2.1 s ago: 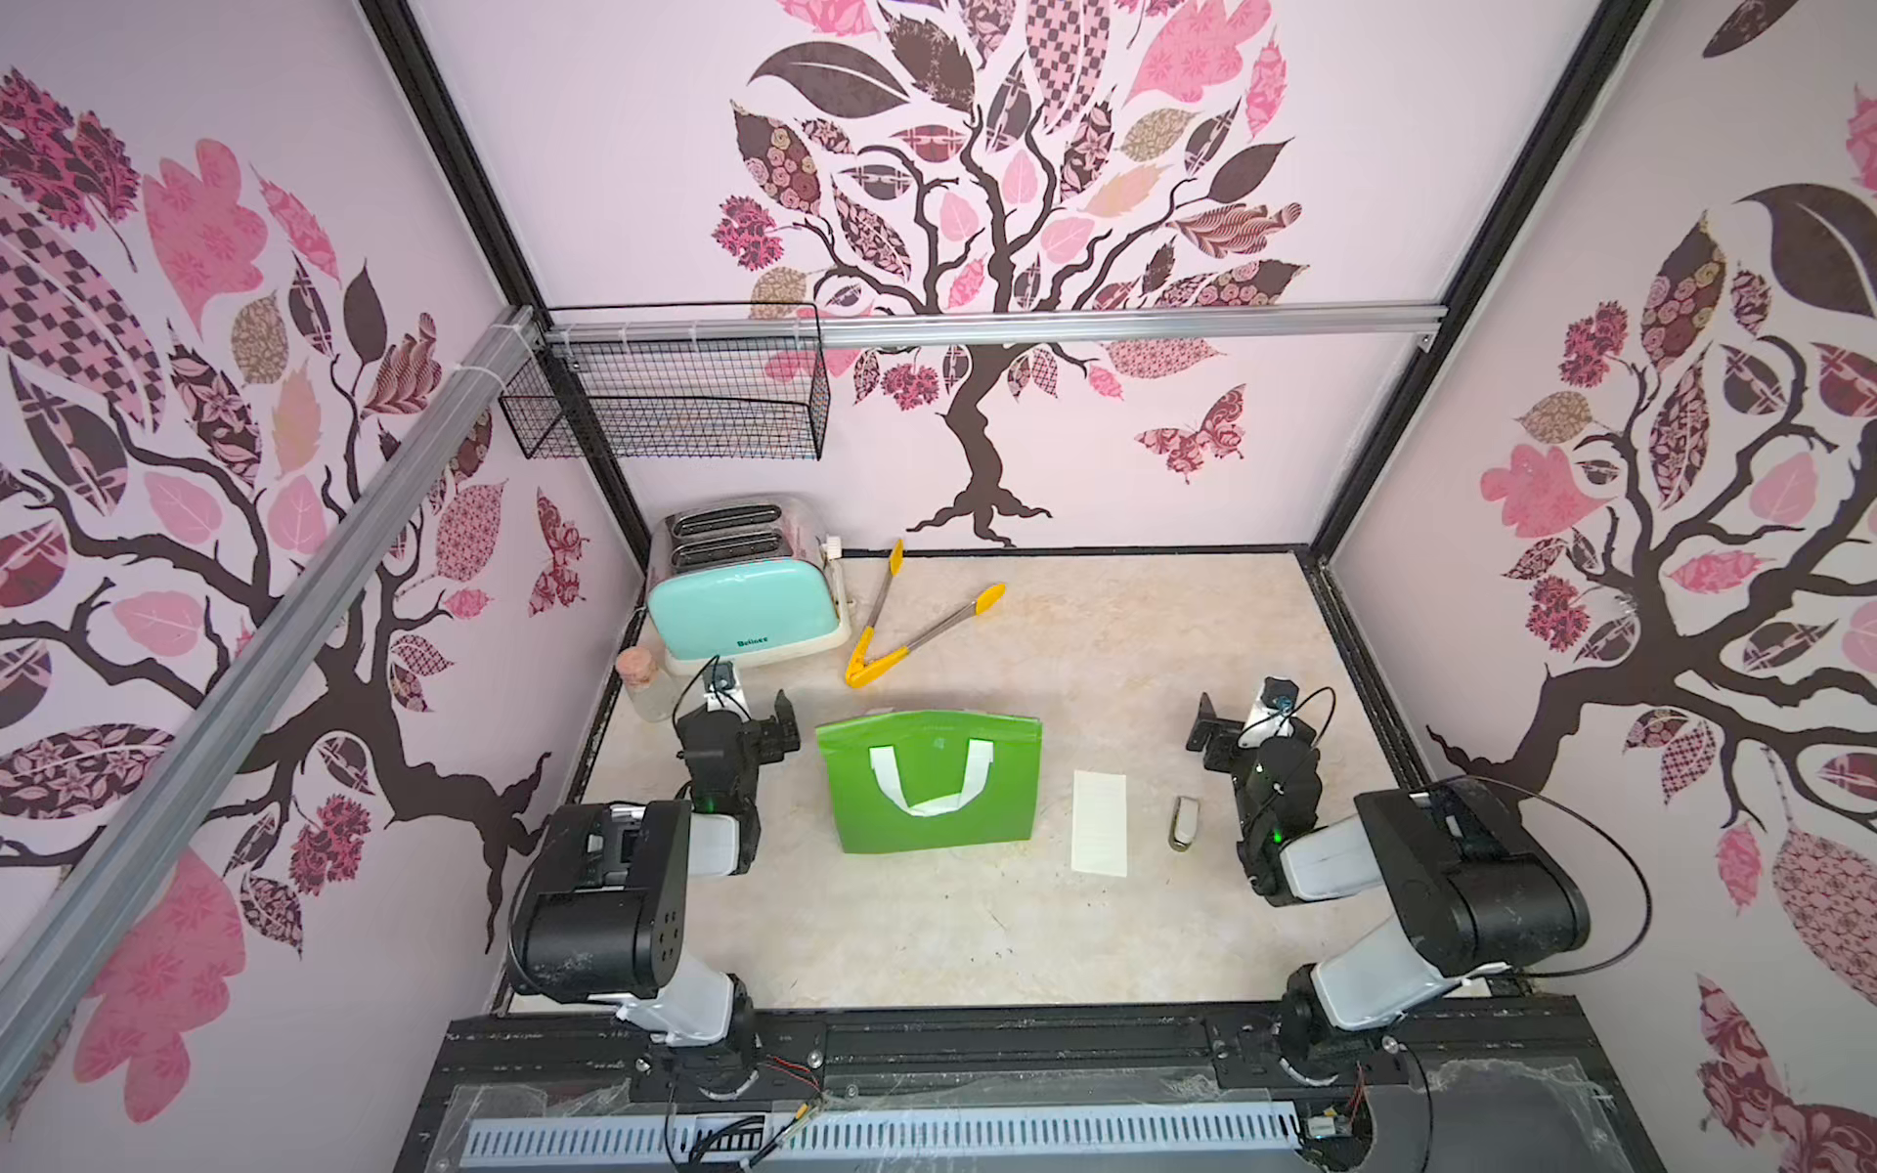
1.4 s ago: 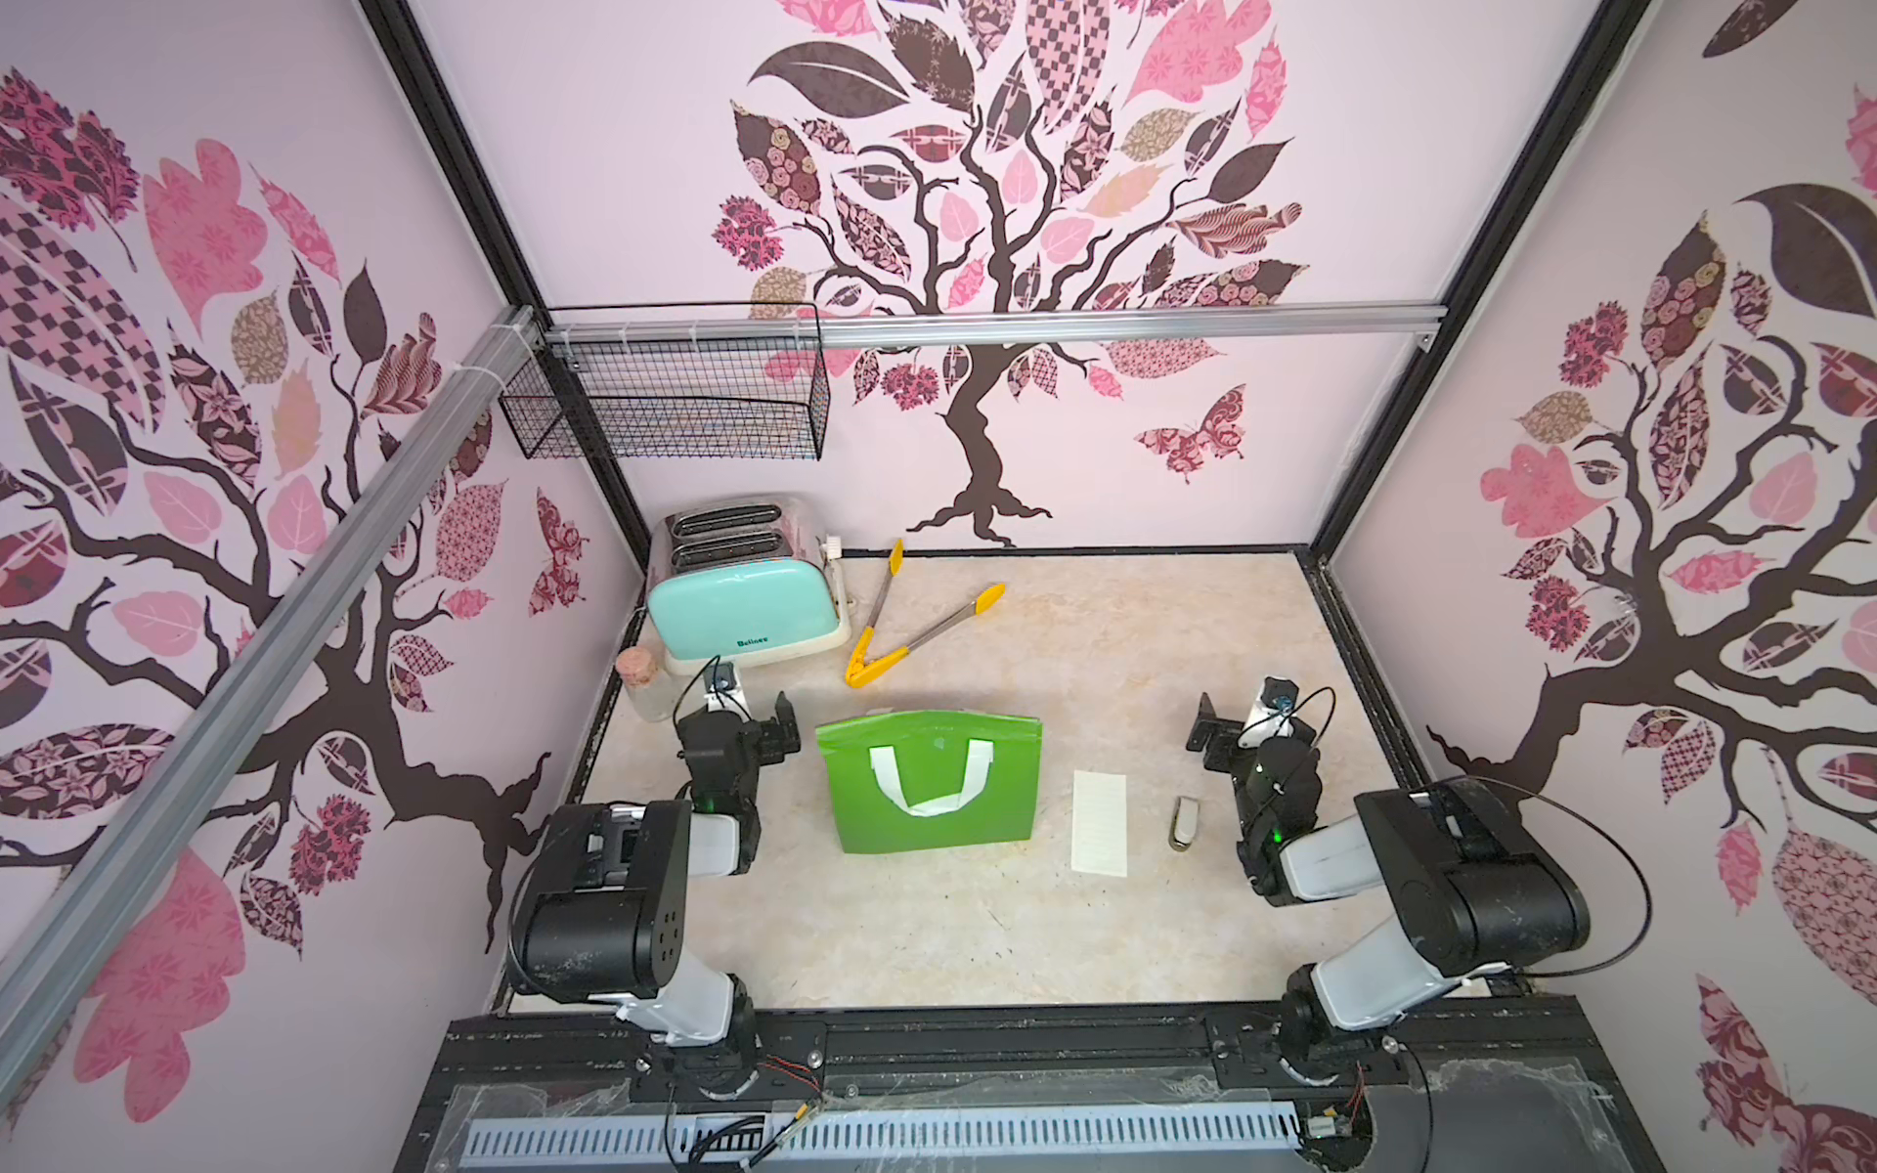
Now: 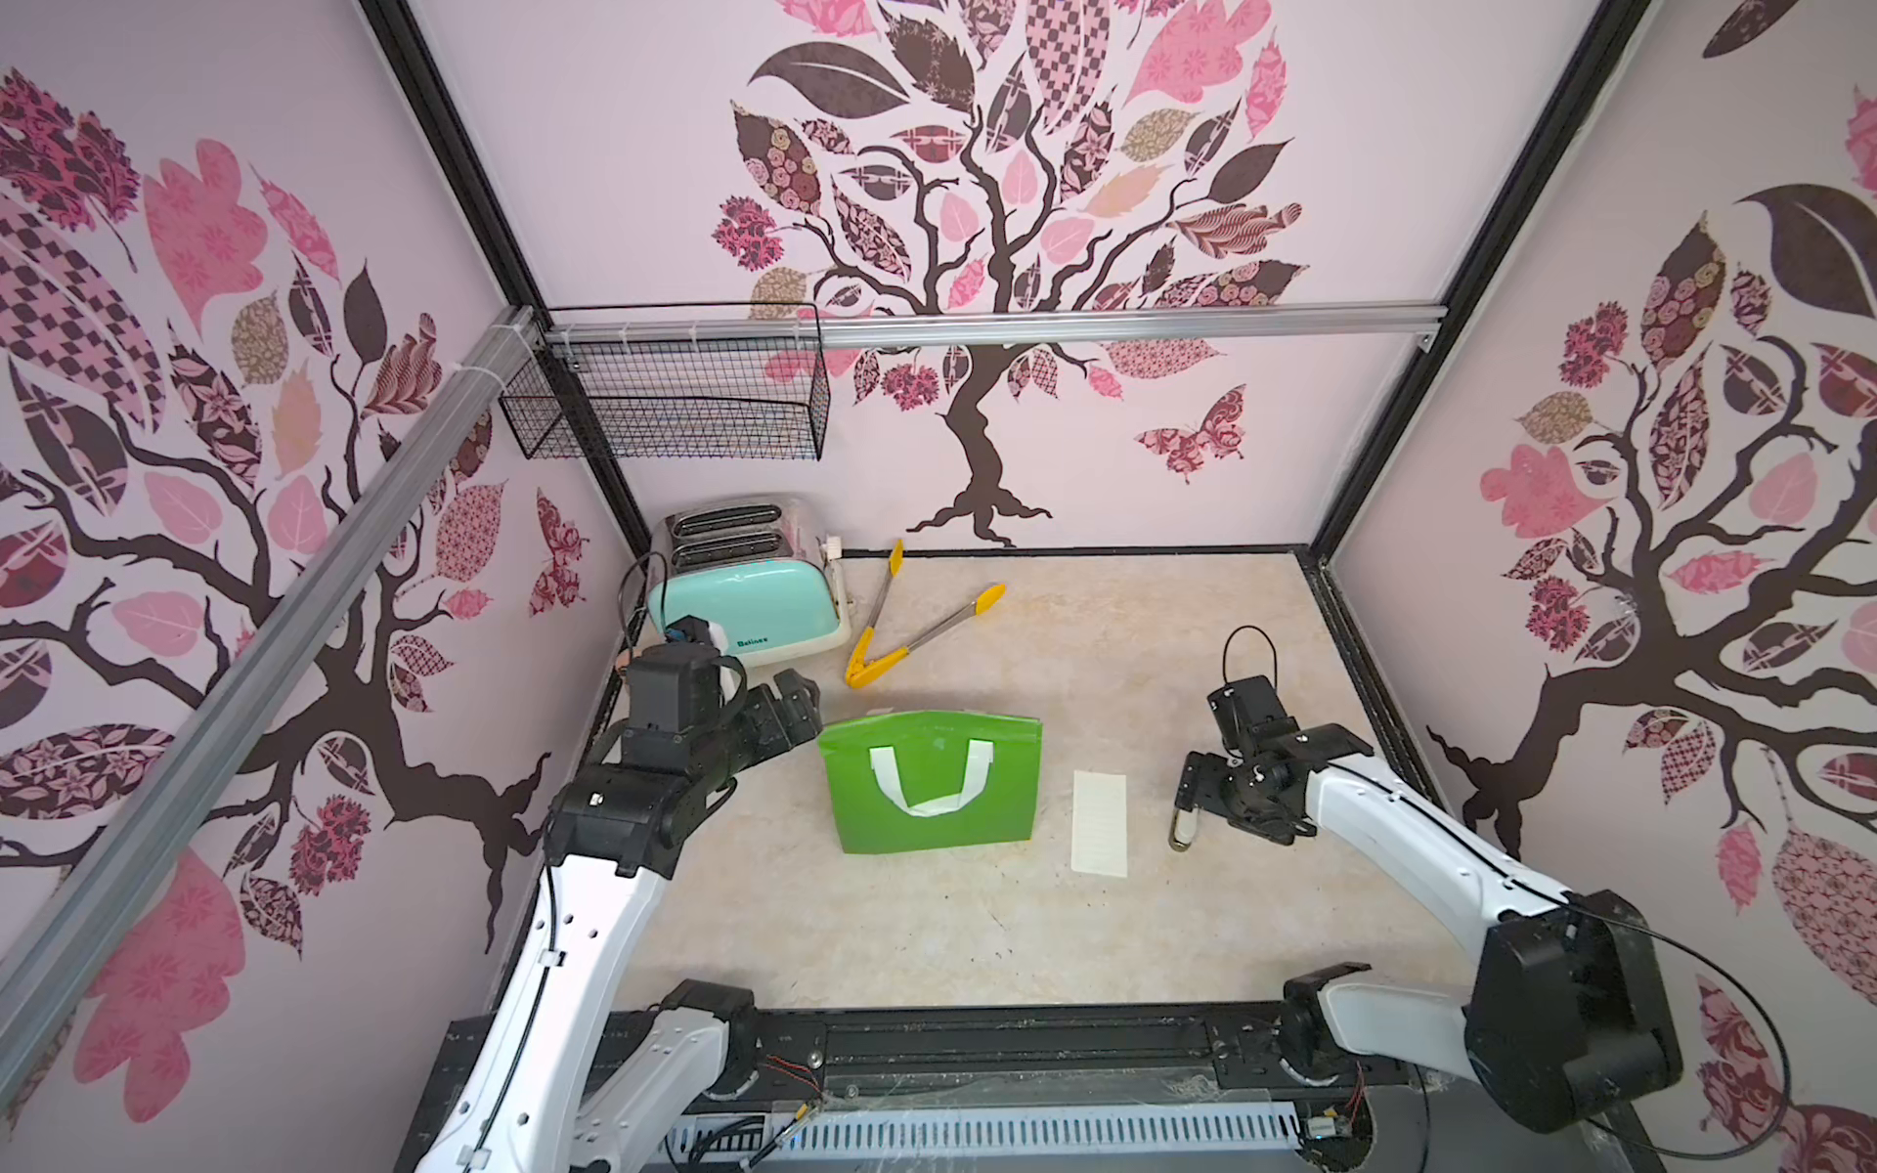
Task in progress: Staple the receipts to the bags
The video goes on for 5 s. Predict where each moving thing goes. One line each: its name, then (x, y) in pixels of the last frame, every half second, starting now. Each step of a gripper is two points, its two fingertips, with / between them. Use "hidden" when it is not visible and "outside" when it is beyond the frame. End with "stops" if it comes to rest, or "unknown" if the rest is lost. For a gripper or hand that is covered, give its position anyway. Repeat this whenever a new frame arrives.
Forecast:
green bag with white handles: (930, 780) (930, 780) (930, 778) (933, 760) (934, 742) stops
white paper receipt: (1100, 824) (1100, 824) (1098, 824) (1083, 826) (1068, 829) (1070, 830) (1078, 850) (1106, 896) stops
robot's left gripper: (742, 719)/(815, 689) (849, 770)/(900, 767) (937, 873)/(966, 879) (963, 859)/(991, 864) (954, 873)/(983, 876) (958, 870)/(986, 874) (964, 868)/(992, 872) (1020, 891)/(1036, 895) (1060, 893)/(1073, 898) (1068, 905)/(1077, 909) (1075, 910)/(1083, 913)
robot's right gripper: (1184, 795)/(1251, 819) (1106, 795)/(1155, 804) (1092, 815)/(1128, 818) (1065, 839)/(1100, 840) (1065, 867)/(1103, 869) (1073, 794)/(1094, 796) (1042, 837)/(1059, 836) (1086, 856)/(1118, 859) (1132, 890)/(1160, 905) (1109, 874)/(1130, 893) (1096, 883)/(1116, 908)

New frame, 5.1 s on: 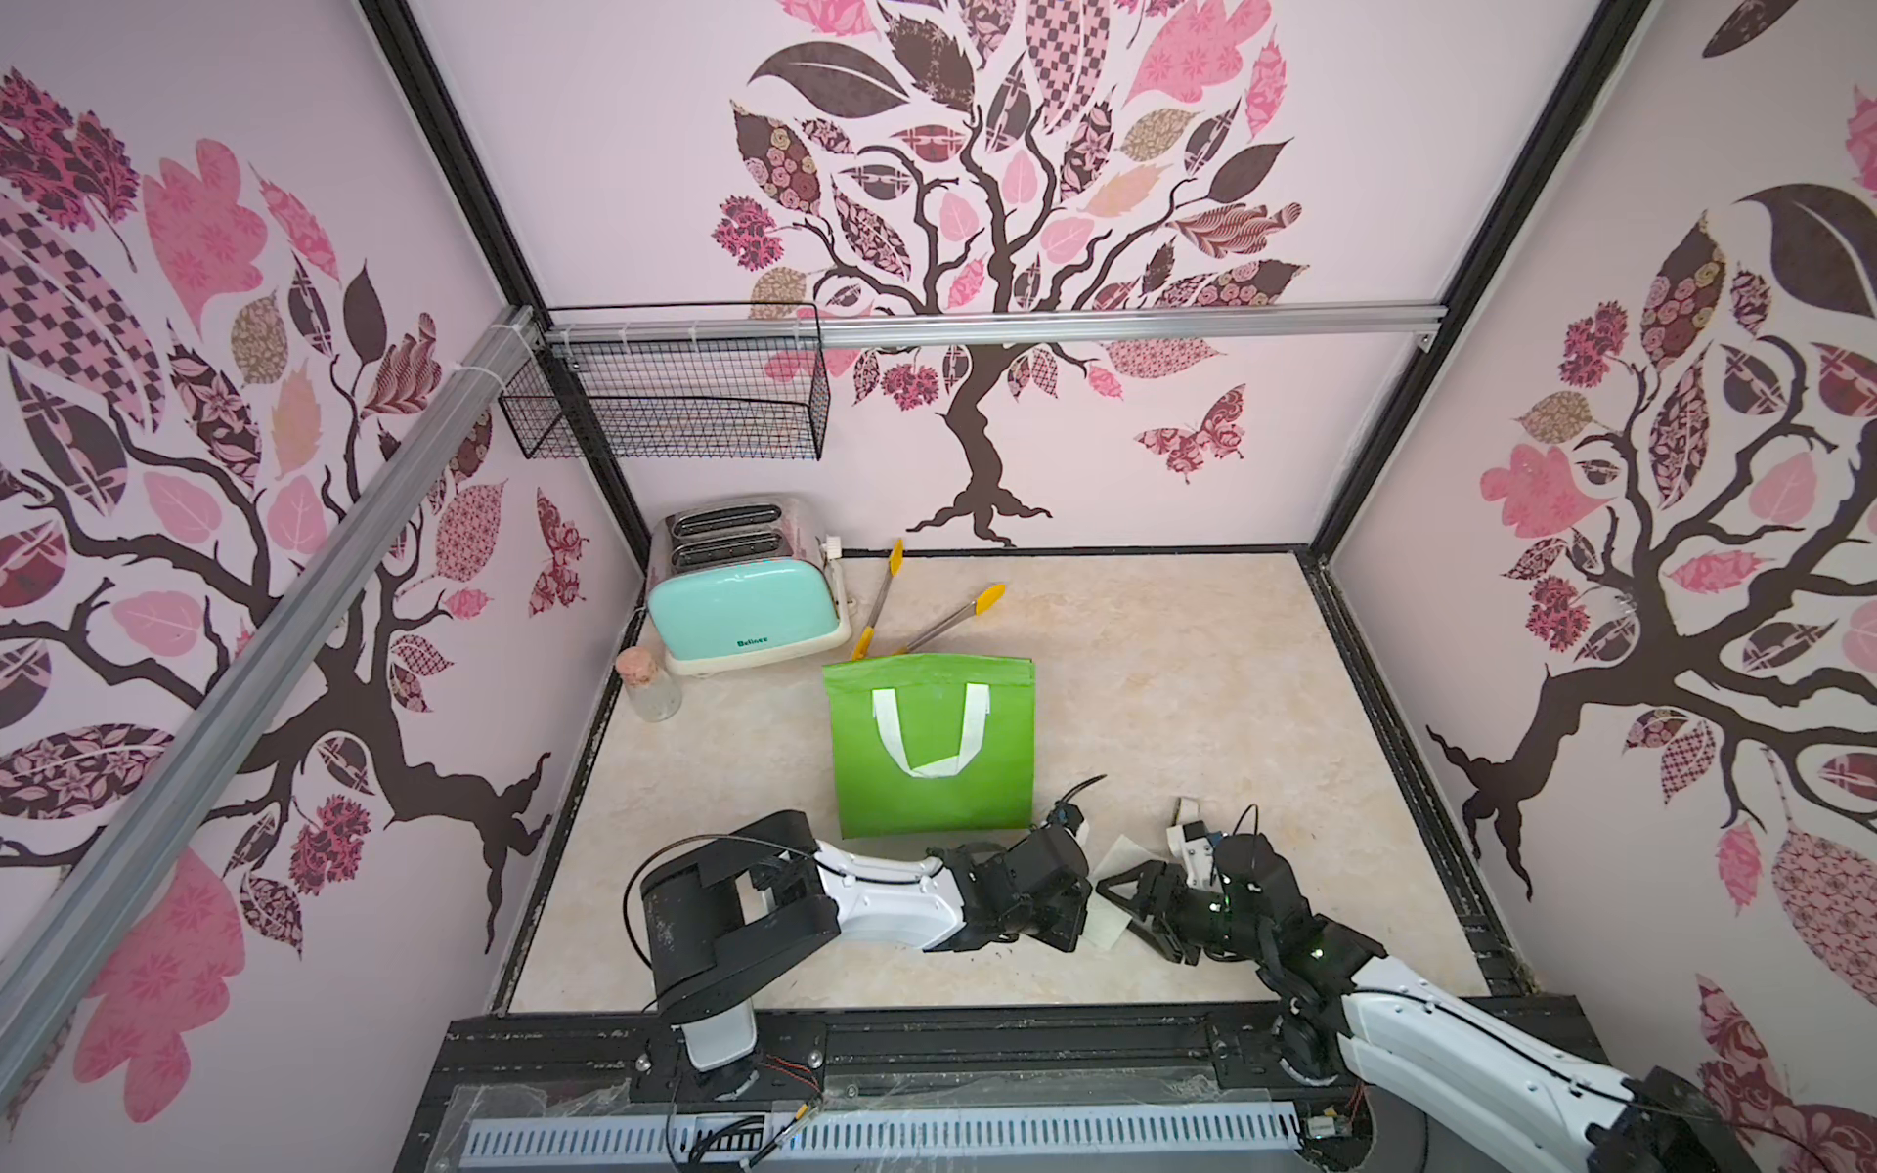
white paper receipt: (1109, 891) (1112, 875) (1115, 856) (1057, 773) (993, 739) (964, 740) (955, 743) (950, 748) (950, 756) stops
robot's left gripper: (1076, 910)/(1083, 913) (1079, 911)/(1086, 914) (1035, 865)/(1081, 880) (933, 743)/(971, 738) (924, 737)/(942, 727) (940, 741)/(948, 734) (944, 734)/(948, 731) (940, 746)/(940, 746) (944, 748)/(944, 748) (961, 757)/(962, 757) (971, 778)/(978, 777)
robot's right gripper: (1097, 888)/(1115, 915) (1106, 896)/(1117, 911) (1111, 866)/(1111, 866) (1067, 773)/(1068, 773) (991, 758)/(991, 758) (964, 759)/(964, 759) (962, 764)/(962, 764) (959, 766)/(970, 757) (1007, 741)/(1025, 734) (972, 716)/(975, 714) (970, 703)/(970, 703)

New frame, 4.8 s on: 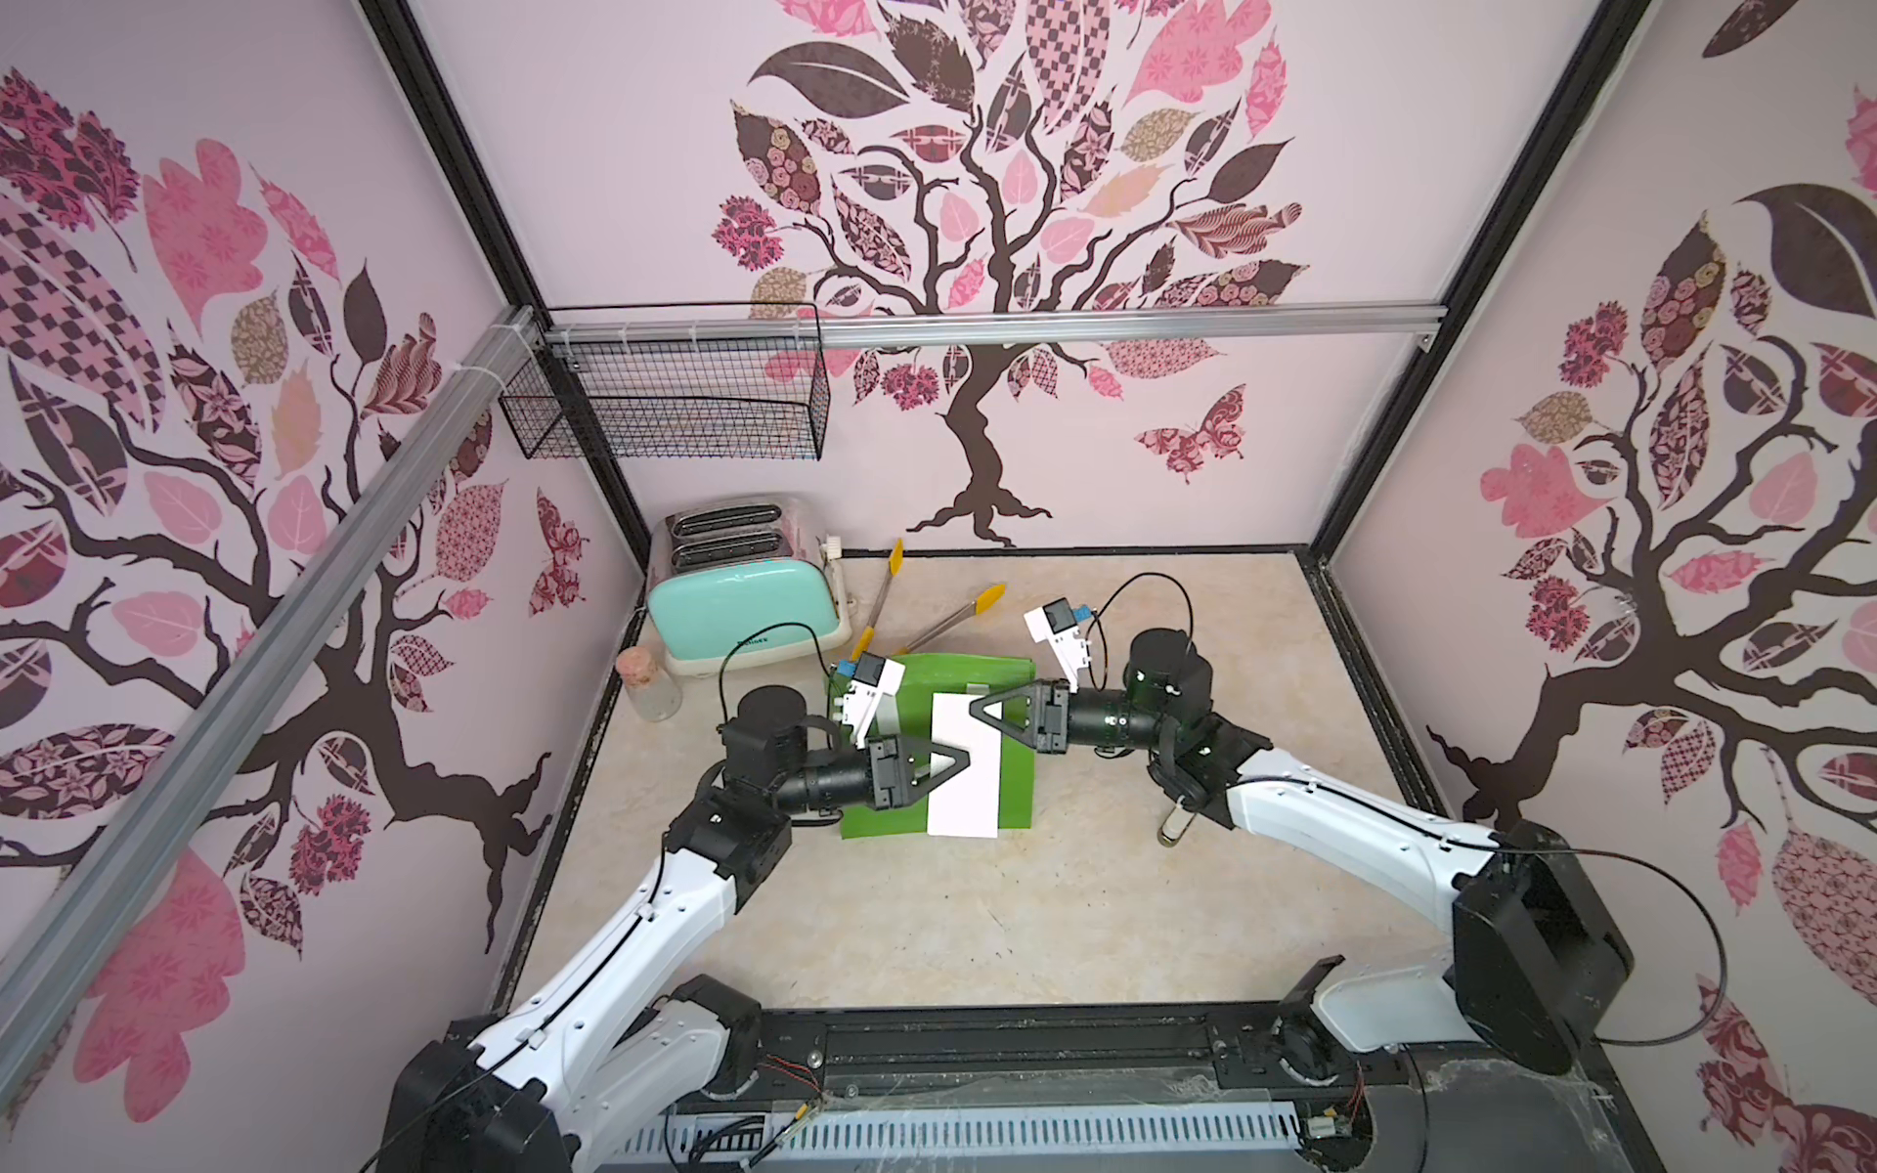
white paper receipt: (965, 765) (962, 757) (953, 754) (945, 747) (942, 742) (942, 742) (944, 743) (947, 744) (944, 728) stops
small beige stapler: (1179, 821) (1179, 821) (1179, 821) (1179, 821) (1179, 821) (1179, 821) (1173, 799) (1157, 756) (1057, 640) (986, 623) (952, 631)
robot's left gripper: (961, 760)/(969, 760) (961, 762)/(967, 761) (965, 755)/(965, 755) (944, 747)/(945, 747) (944, 742)/(944, 742) (943, 742)/(944, 742) (943, 743)/(944, 743) (948, 744)/(948, 744) (944, 724)/(945, 724) stops
robot's right gripper: (971, 707)/(971, 707) (968, 704)/(969, 704) (965, 707)/(968, 704) (1021, 696)/(1057, 695) (1167, 756)/(1210, 776) (1170, 806)/(1206, 819) (1172, 821)/(1189, 827) (1150, 753)/(1166, 758) (1049, 629)/(1066, 630) (967, 625)/(985, 623) (936, 630)/(955, 628)

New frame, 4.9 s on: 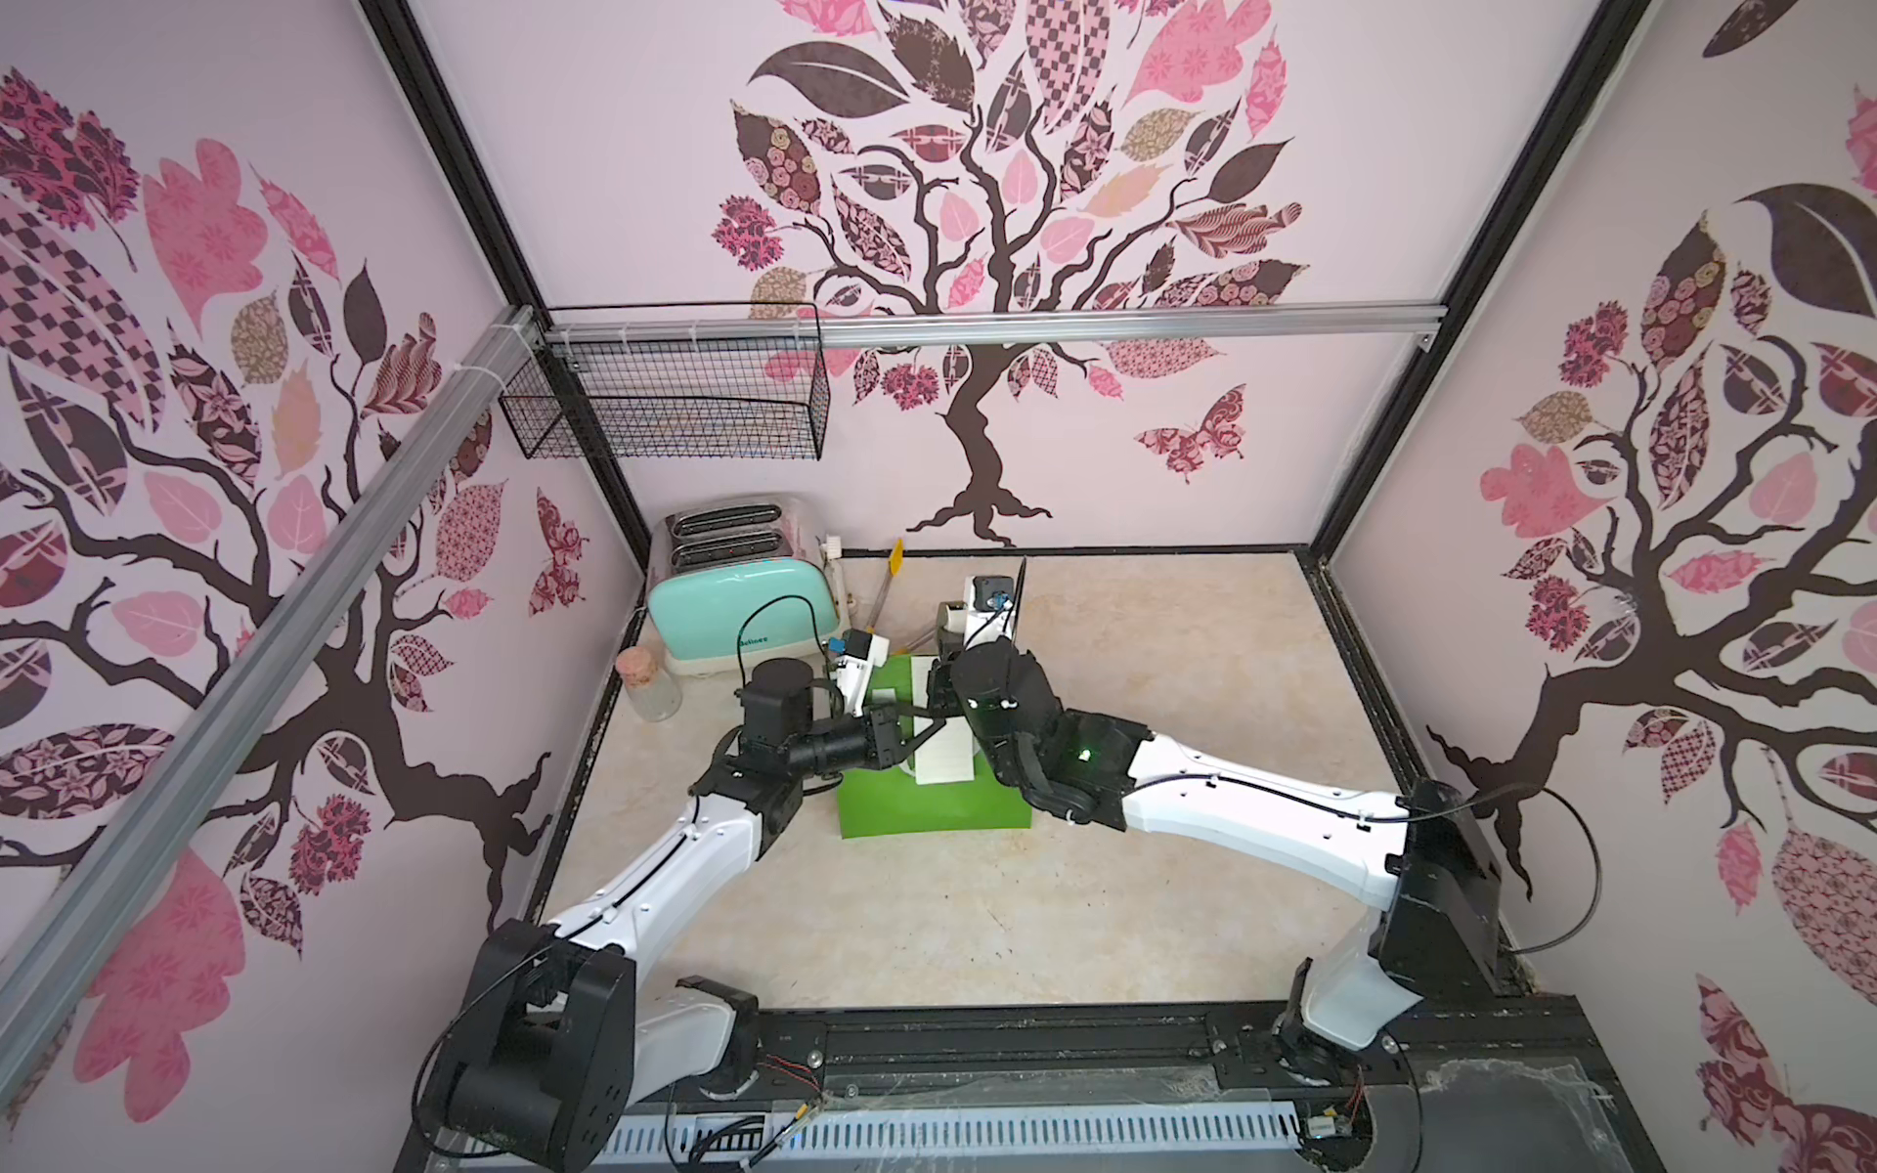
robot's right gripper: (940, 631)/(959, 630) (933, 640)/(951, 639) (937, 640)/(955, 639) (936, 615)/(954, 614) (938, 630)/(956, 629) (935, 632)/(954, 631) (934, 638)/(952, 637) (933, 645)/(952, 644) (928, 649)/(946, 649) (922, 656)/(940, 655) (906, 671)/(955, 666)

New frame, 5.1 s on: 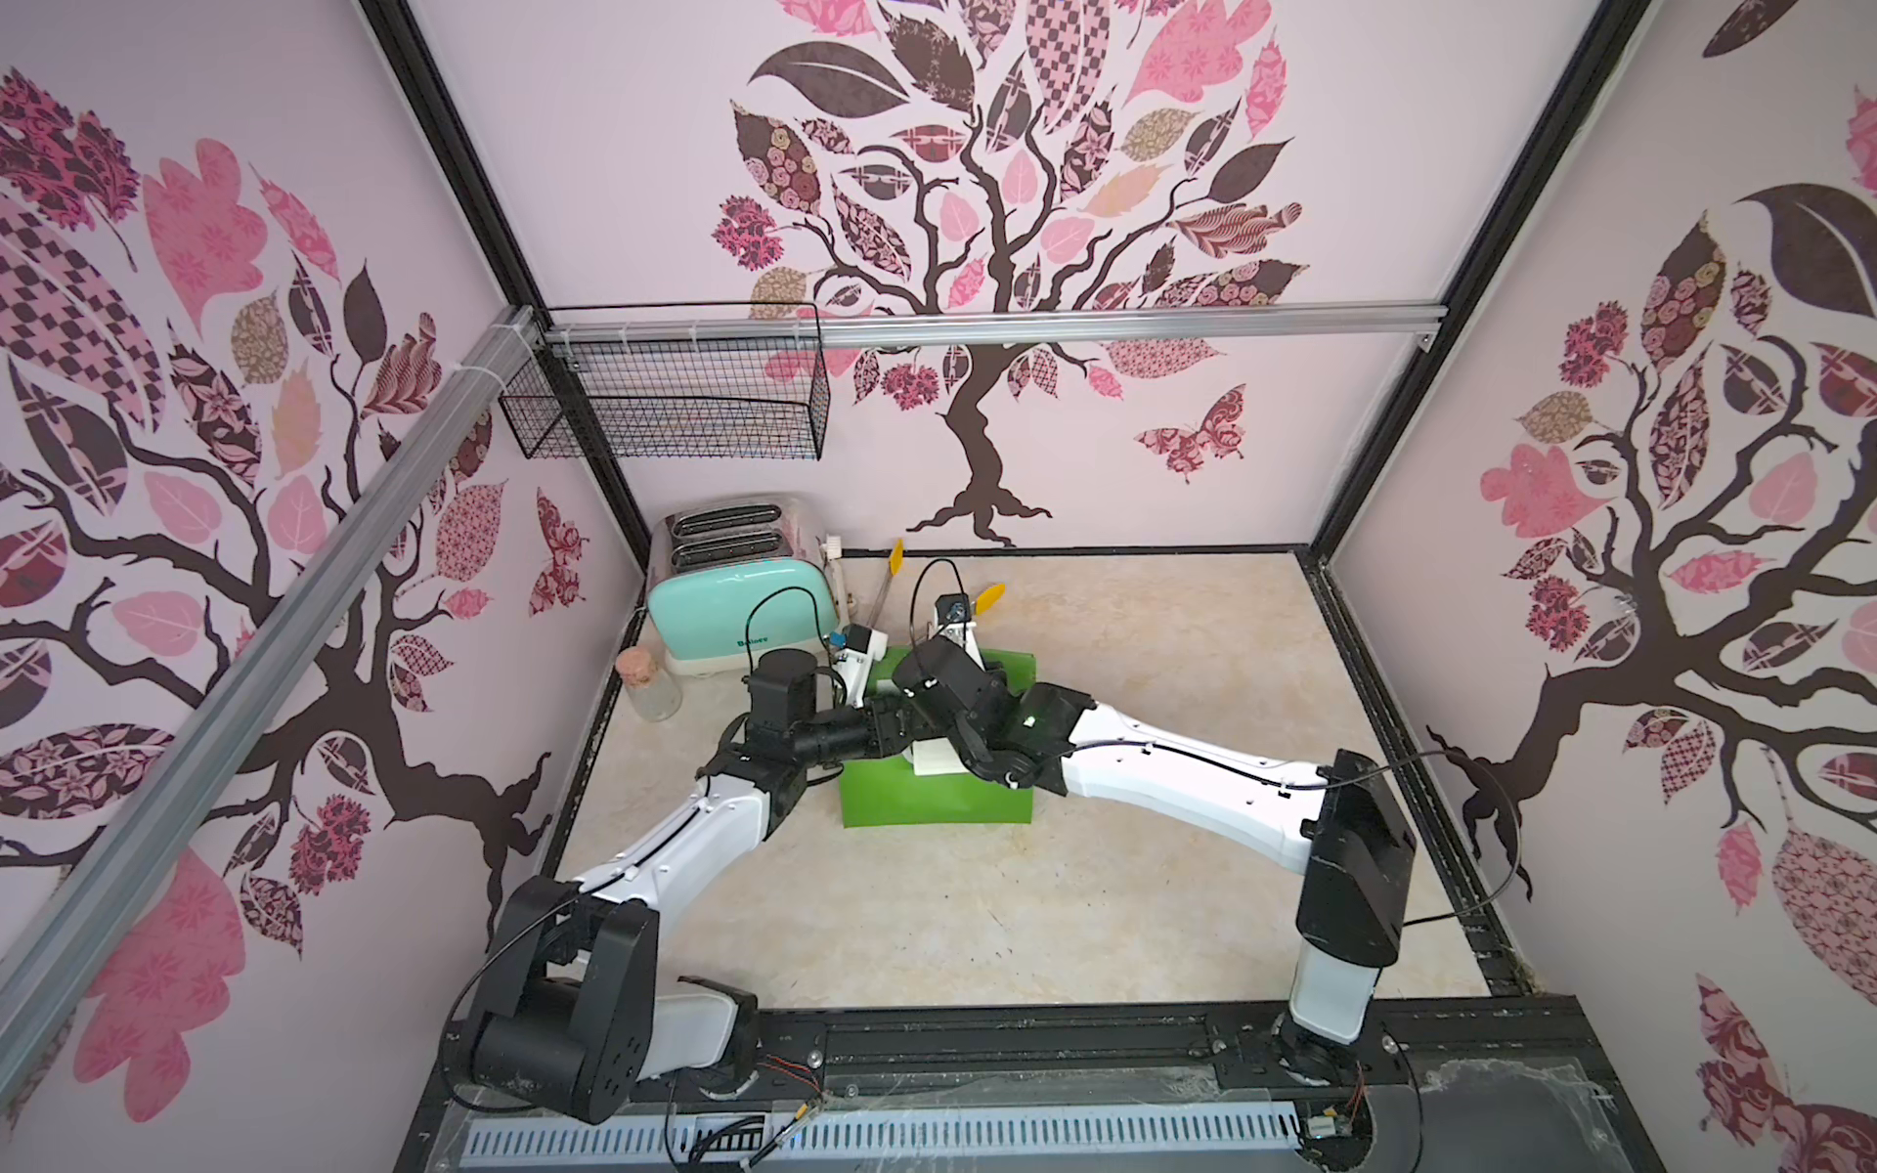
robot's right gripper: (910, 678)/(964, 671) (932, 663)/(994, 645) (934, 625)/(982, 599) (921, 638)/(955, 603) (926, 657)/(946, 627) (927, 664)/(940, 641) (931, 663)/(936, 651) (931, 684)/(941, 664) (932, 685)/(939, 671) (933, 682)/(938, 672) (929, 675)/(959, 647)

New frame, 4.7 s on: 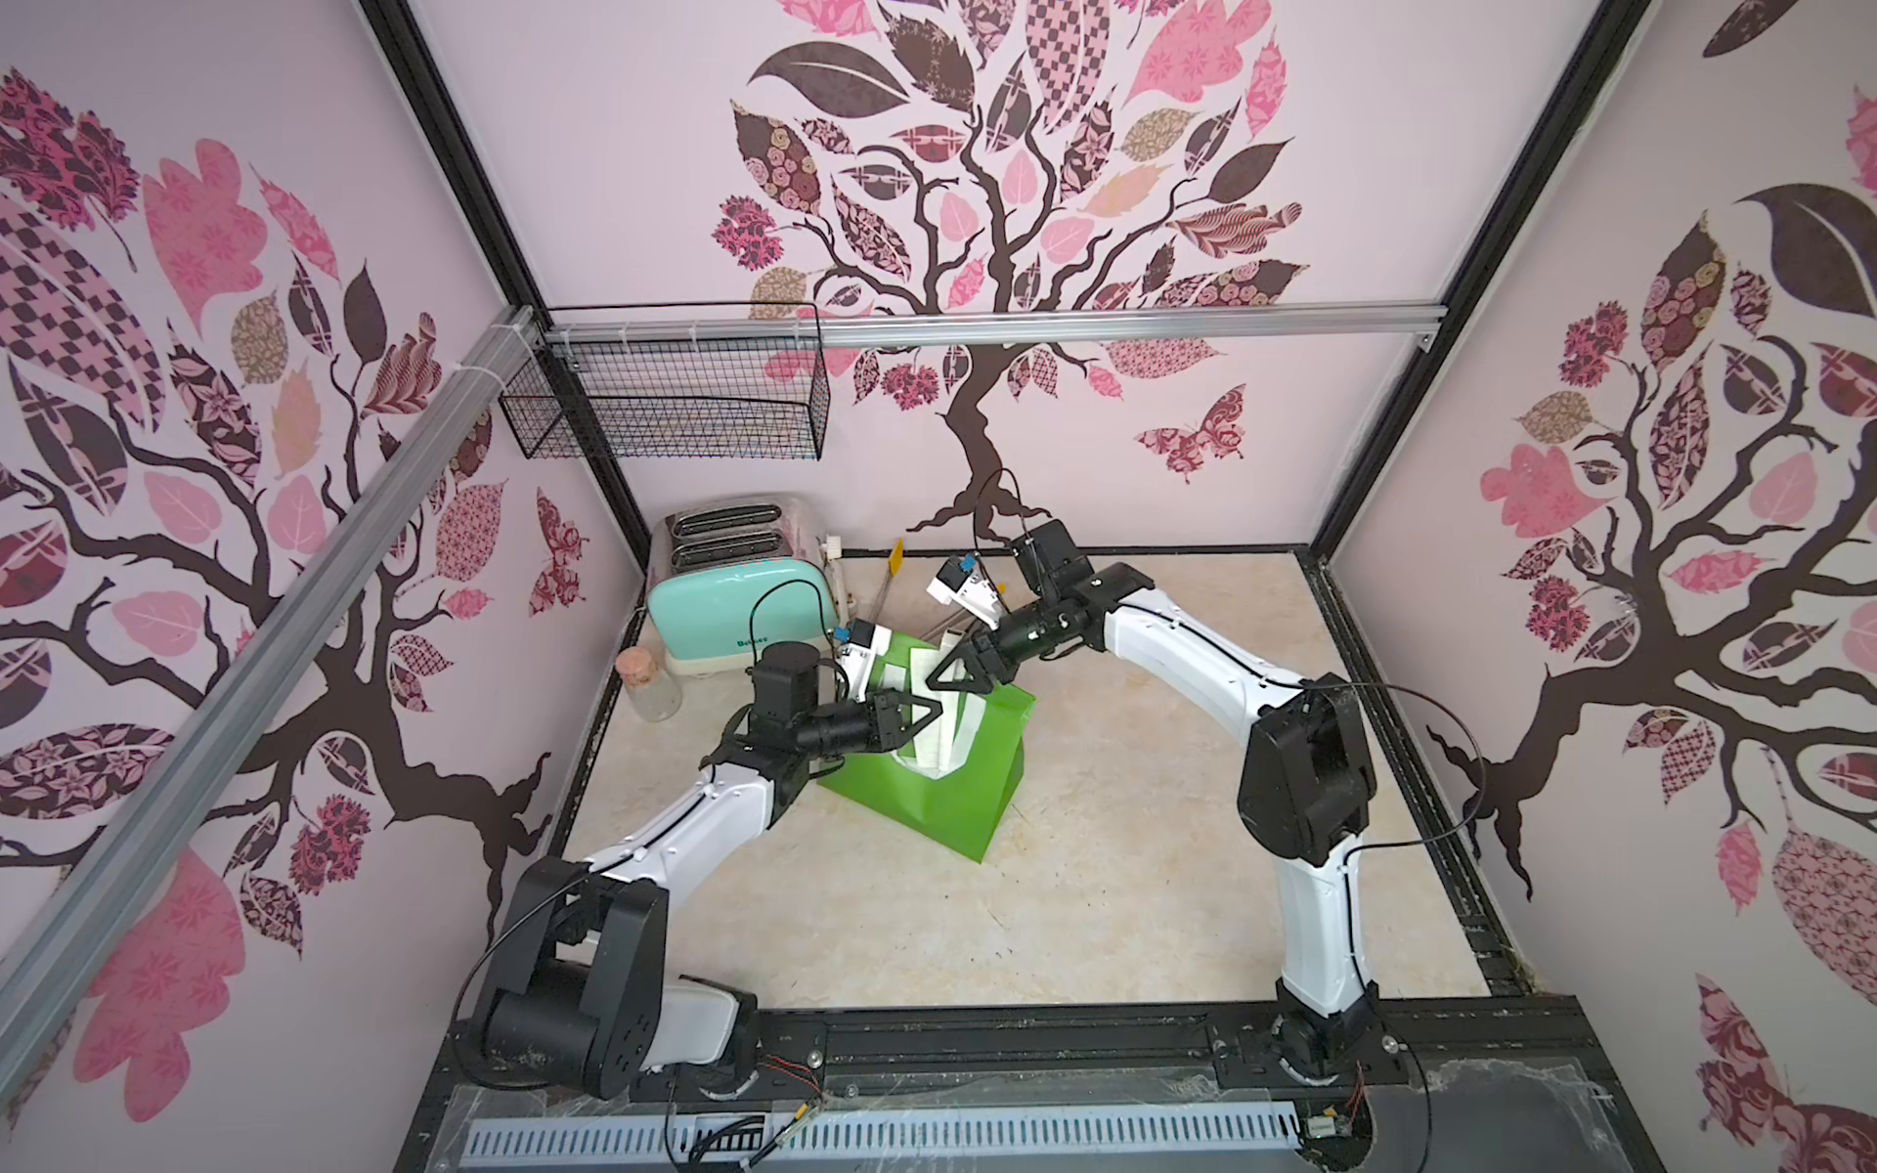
small beige stapler: (950, 660) (952, 658) (954, 656) (957, 655) (960, 652) (1017, 629) (1124, 672) (1123, 788) stops
robot's left gripper: (939, 707)/(940, 707) (939, 708)/(940, 708) (938, 708)/(939, 708) (937, 711)/(938, 711) (937, 712)/(938, 712) (937, 710)/(938, 710) (900, 697)/(935, 695) (775, 692)/(841, 675) (679, 693)/(760, 663) (648, 753)/(719, 725) (702, 715)/(772, 700)
robot's right gripper: (929, 683)/(941, 665) (935, 639)/(975, 615) (925, 593)/(983, 595) (941, 631)/(976, 633) (946, 644)/(965, 646) (966, 600)/(988, 603) (1133, 651)/(1153, 655) (1103, 782)/(1124, 783) (1095, 728)/(1162, 721) (1191, 715)/(1265, 714) (1198, 701)/(1269, 707)

